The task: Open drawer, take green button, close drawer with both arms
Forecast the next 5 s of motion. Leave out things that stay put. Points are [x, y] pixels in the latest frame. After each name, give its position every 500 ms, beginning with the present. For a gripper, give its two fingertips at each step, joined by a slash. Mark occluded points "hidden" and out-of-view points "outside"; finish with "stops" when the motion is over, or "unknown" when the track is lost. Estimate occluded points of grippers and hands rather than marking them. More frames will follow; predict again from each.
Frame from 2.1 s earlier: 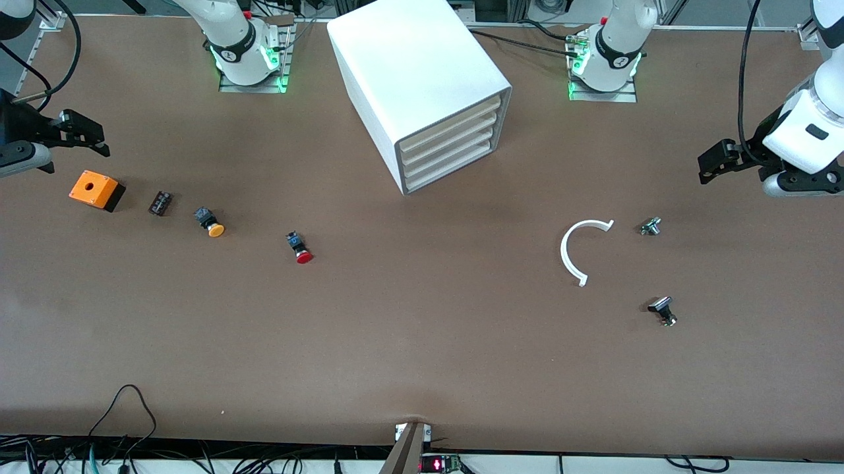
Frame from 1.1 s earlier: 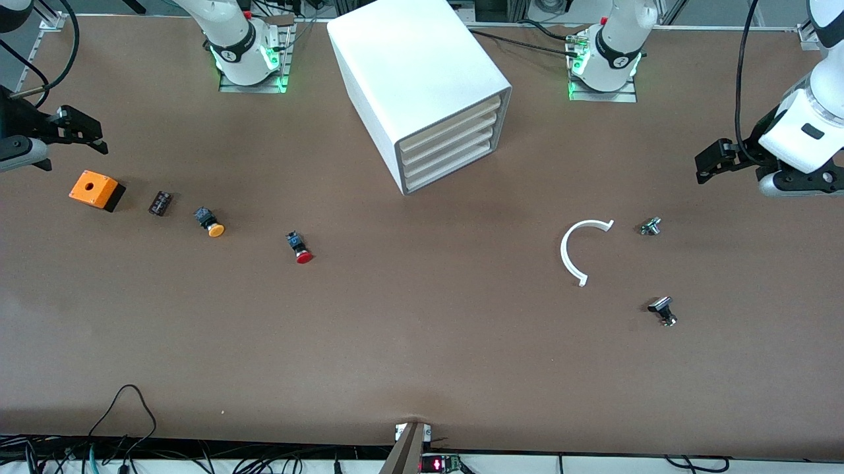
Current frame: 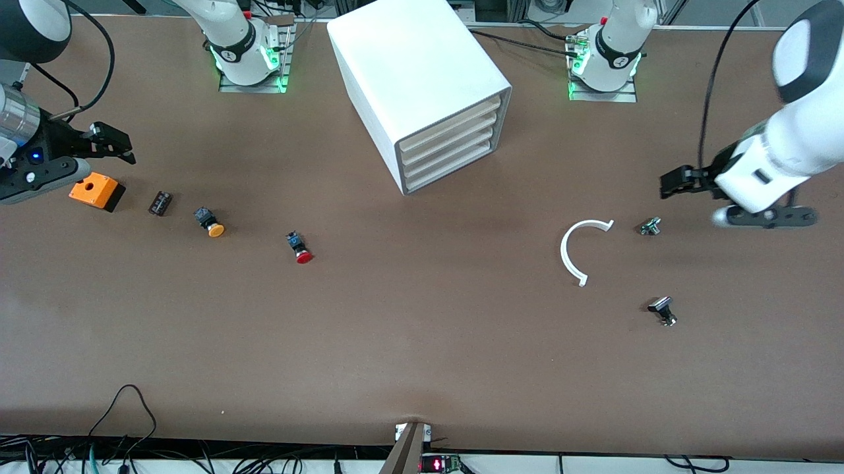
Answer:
white drawer: [426, 128] [426, 128] [426, 128] [426, 128] [426, 128] [426, 128] [426, 128] [426, 128] [428, 130] [444, 153] [454, 171]
green push button: hidden hidden hidden hidden hidden hidden hidden hidden hidden [452, 174] [463, 192]
robot's left gripper: [663, 193]/[711, 194] [604, 182]/[647, 190] [540, 177]/[570, 181] [499, 179]/[524, 181] [481, 162]/[500, 169] [470, 148]/[486, 156] [464, 144]/[479, 150] [457, 141]/[465, 144] [460, 146]/[464, 147] [480, 175]/[483, 177] [487, 193]/[491, 195]
robot's right gripper: [82, 178]/[130, 161] [89, 179]/[137, 161] [104, 180]/[150, 161] [104, 180]/[150, 161] [105, 181]/[151, 161] [132, 207]/[176, 185] [200, 224]/[237, 196] [236, 233]/[272, 201] [276, 220]/[309, 186] [320, 214]/[348, 177] [379, 216]/[394, 178]

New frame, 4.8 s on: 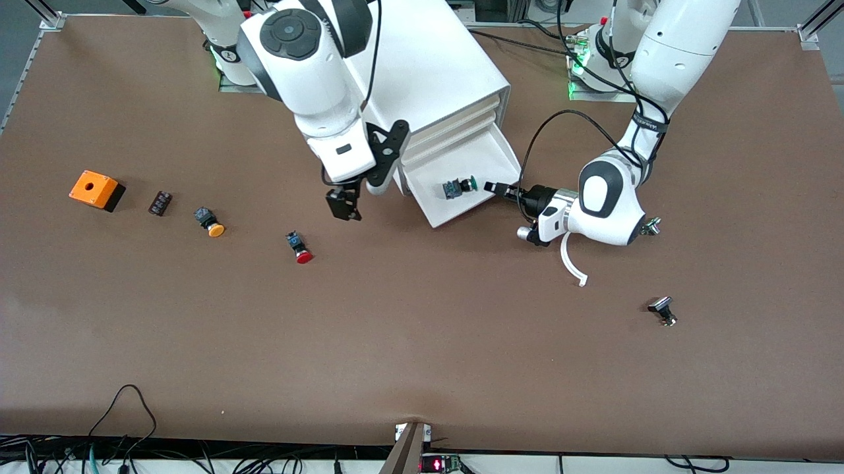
robot's left gripper: [485, 187]/[488, 188] [495, 206]/[505, 210] [524, 223]/[544, 230] [590, 213]/[622, 221] [656, 191]/[701, 202] [687, 174]/[738, 184] [694, 174]/[746, 182] [727, 177]/[782, 182] [728, 184]/[784, 188] stops
robot's right gripper: [355, 218]/[375, 180] [405, 196]/[414, 158] [436, 164]/[436, 127] [468, 176]/[458, 139] [448, 207]/[436, 171] [455, 216]/[443, 182] [460, 220]/[448, 187] [461, 219]/[450, 187] [464, 217]/[455, 185] [464, 213]/[457, 189] [464, 212]/[460, 198]

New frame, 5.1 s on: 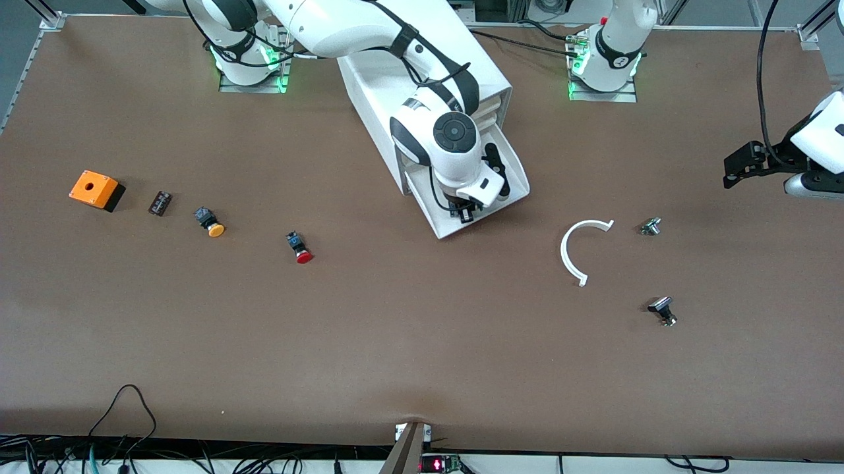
green push button: [464, 203] [438, 227] [396, 261] hidden hidden hidden [261, 290] stops
robot's right gripper: [462, 216]/[458, 201] [435, 237]/[434, 222] [380, 272]/[383, 255] [319, 297]/[325, 281] [281, 302]/[289, 287] [239, 305]/[250, 291] [250, 295]/[261, 281] [243, 302]/[267, 274] [243, 279]/[269, 250] [223, 246]/[255, 216] [174, 217]/[211, 186]

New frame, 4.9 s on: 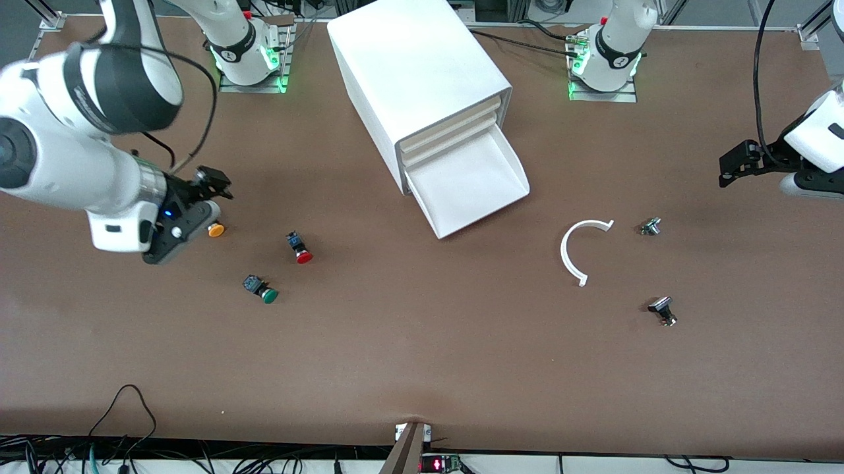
white drawer: [458, 176] [458, 176] [458, 176] [458, 176] [458, 176] [458, 176] [454, 171] [444, 156] [435, 140] [427, 130] [426, 128]
robot's left gripper: [722, 183]/[778, 188] [703, 186]/[754, 193] [678, 203]/[726, 210] [627, 210]/[673, 207] [557, 246]/[594, 233] [503, 257]/[534, 239] [491, 247]/[519, 228] [468, 219]/[497, 203] [452, 188]/[480, 172] [443, 172]/[472, 157] [444, 168]/[473, 153]
robot's right gripper: [189, 226]/[225, 195] [85, 196]/[133, 170] [44, 205]/[95, 184] [42, 186]/[94, 172] [29, 181]/[83, 168] [20, 166]/[77, 152] [20, 164]/[76, 150] [29, 172]/[85, 157] [22, 174]/[80, 159] [36, 158]/[91, 141] [33, 149]/[84, 133]

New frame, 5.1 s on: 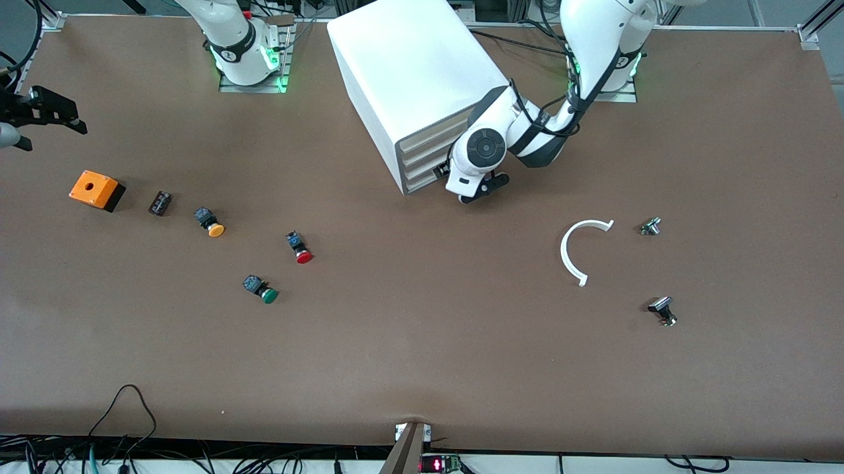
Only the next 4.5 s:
robot's left gripper: [444, 169]/[473, 154] [485, 209]/[515, 193] [579, 209]/[620, 204] [651, 172]/[701, 169] [680, 166]/[733, 165] [692, 169]/[746, 167] [696, 177]/[750, 175] stops
robot's right gripper: [32, 146]/[83, 131] [37, 122]/[87, 104] outside/[40, 43] outside/[12, 68] outside/[25, 82] outside/[7, 113] outside outside/[26, 128] [9, 167]/[70, 151] [6, 174]/[63, 164]

